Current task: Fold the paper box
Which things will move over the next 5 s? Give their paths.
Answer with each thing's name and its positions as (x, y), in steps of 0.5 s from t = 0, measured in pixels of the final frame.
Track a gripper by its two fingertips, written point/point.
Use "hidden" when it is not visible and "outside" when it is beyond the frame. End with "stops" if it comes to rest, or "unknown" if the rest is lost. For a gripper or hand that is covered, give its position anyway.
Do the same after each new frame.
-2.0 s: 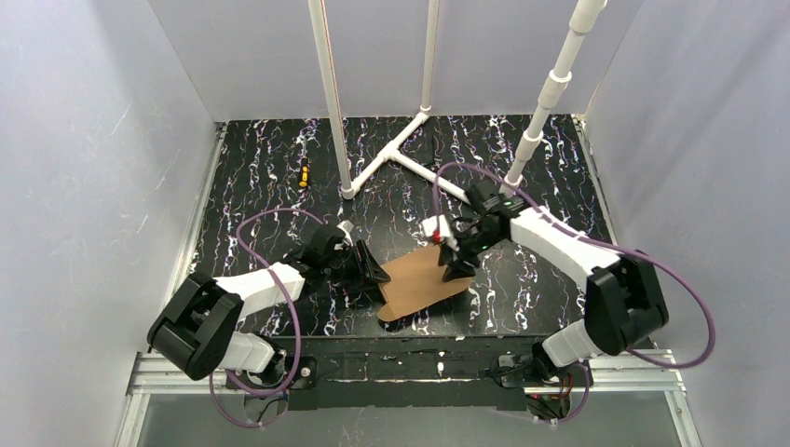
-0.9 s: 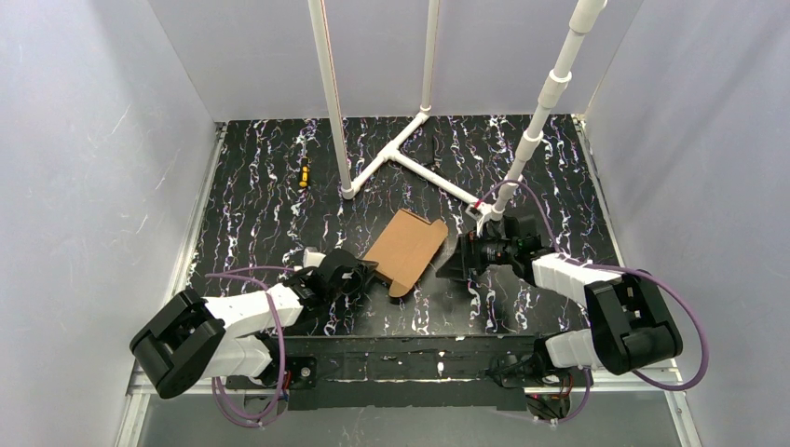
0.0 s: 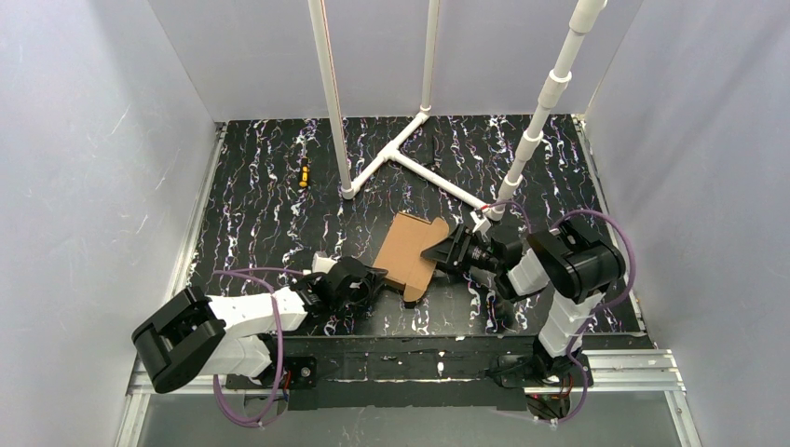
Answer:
brown cardboard box: (410, 256) (411, 256) (412, 256) (415, 256) (418, 256) (418, 256) (418, 256) (415, 254) (401, 250) (366, 234) (351, 234)
robot's left gripper: (382, 279)/(384, 271) (381, 286)/(386, 270) (365, 281)/(385, 262) (351, 265)/(380, 261) (373, 255)/(396, 253) (389, 250)/(413, 252) (396, 253)/(430, 260) (398, 265)/(410, 268) (374, 263)/(386, 261) (343, 247)/(357, 246) (335, 248)/(347, 255)
robot's right gripper: (422, 251)/(431, 257) (424, 251)/(426, 253) (424, 252)/(424, 252) (430, 254)/(430, 254) (433, 259)/(433, 259) (433, 259)/(433, 259) (433, 259)/(433, 259) (429, 256)/(432, 258) (424, 251)/(429, 253) (426, 237)/(431, 227) (435, 245)/(441, 233)

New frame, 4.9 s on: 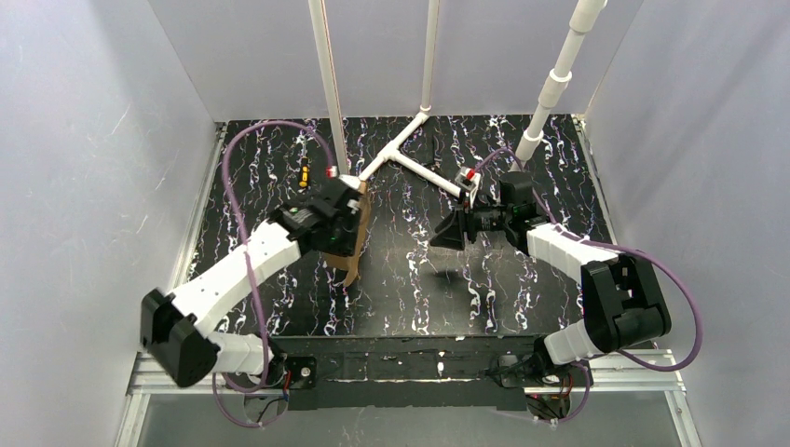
brown cardboard box: (347, 233) (362, 235) (370, 244) (375, 254) (379, 258) (380, 258) (379, 258) (387, 258) (400, 259) (407, 260) (407, 262)
robot's left gripper: (333, 245)/(349, 248) (343, 244)/(353, 251) (358, 264)/(377, 275) (379, 272)/(415, 287) (356, 273)/(388, 279) (336, 265)/(363, 259) (347, 268)/(350, 266) (388, 282)/(391, 281) (391, 271)/(398, 270) (329, 264)/(349, 256) (342, 262)/(352, 257)
robot's right gripper: (430, 240)/(435, 228) (436, 247)/(441, 235) (438, 248)/(443, 236) (444, 249)/(448, 236) (461, 265)/(464, 246) (469, 271)/(473, 240) (433, 259)/(433, 257) (419, 239)/(419, 239) (440, 223)/(447, 211) (398, 252)/(405, 224) (394, 260)/(402, 231)

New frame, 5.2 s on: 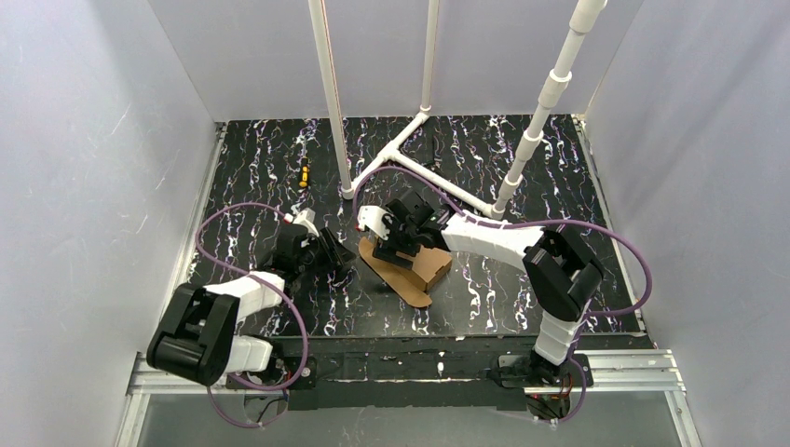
robot's left gripper: (344, 260)/(354, 255) (354, 251)/(364, 246) (357, 242)/(367, 238) (362, 245)/(367, 243) (363, 249)/(367, 248) stops

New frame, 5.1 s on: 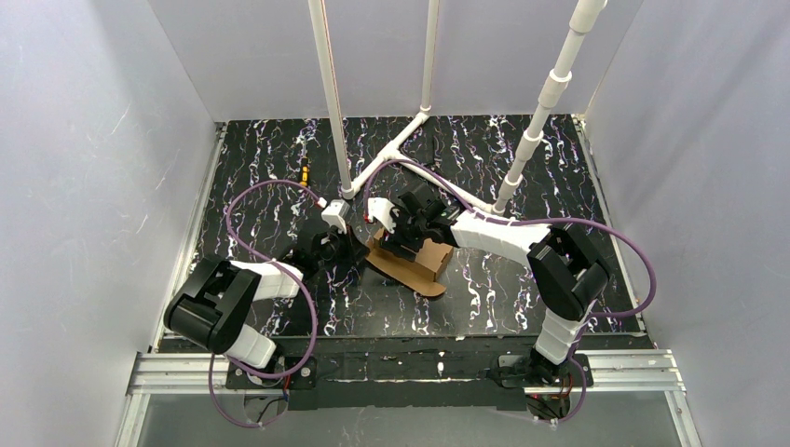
robot's left gripper: (369, 249)/(370, 249) (371, 256)/(372, 256) (371, 258)/(372, 258) (370, 259)/(371, 260) (371, 258)/(372, 259) (370, 255)/(371, 255) (373, 250)/(374, 250) (372, 248)/(374, 248) (369, 239)/(374, 238) (358, 254)/(365, 253) (373, 274)/(375, 273)
robot's right gripper: (396, 255)/(402, 232) (395, 255)/(401, 233) (395, 255)/(401, 233) (394, 254)/(400, 233) (394, 254)/(400, 233) (394, 253)/(400, 233) (394, 252)/(400, 232) (393, 253)/(400, 232) (394, 258)/(402, 232) (403, 258)/(411, 230) (437, 228)/(446, 211)

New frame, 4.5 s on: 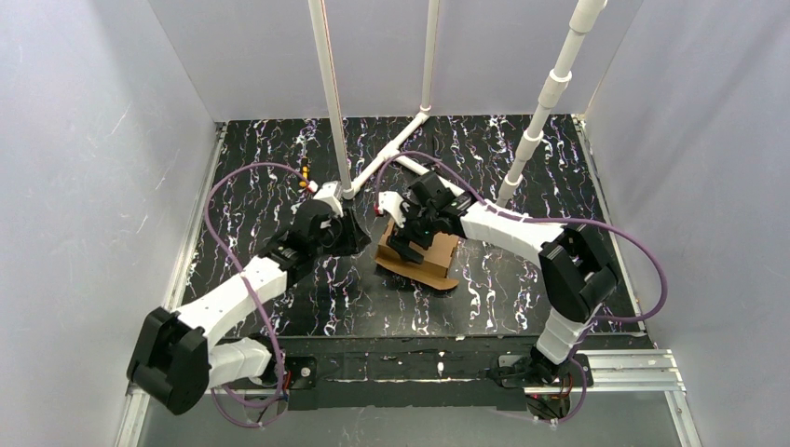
robot's left gripper: (360, 240)/(369, 239) (365, 270)/(369, 269) (386, 287)/(388, 286) (393, 284)/(394, 283) (379, 269)/(380, 268) (371, 258)/(372, 256) (363, 253)/(364, 251) (346, 255)/(354, 253) (362, 274)/(376, 265) (403, 281)/(423, 306) (415, 282)/(426, 304)
robot's right gripper: (402, 259)/(410, 232) (416, 245)/(424, 220) (452, 223)/(459, 213) (454, 234)/(460, 225) (449, 241)/(455, 233) (445, 247)/(450, 239) (446, 248)/(454, 235) (452, 240)/(466, 221) (456, 243)/(468, 225) (458, 242)/(464, 233) (454, 249)/(459, 241)

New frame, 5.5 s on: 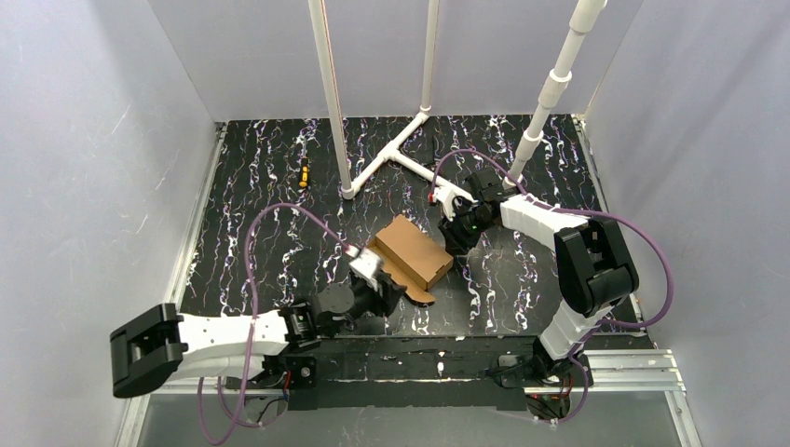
robot's left gripper: (392, 275)/(406, 285) (407, 268)/(408, 268) (409, 282)/(410, 282) (415, 285)/(416, 284) (416, 283)/(417, 283) (411, 280)/(412, 280) (389, 282)/(403, 282) (371, 285)/(390, 286) (360, 268)/(374, 261) (362, 266)/(371, 258) (371, 255)/(375, 250)

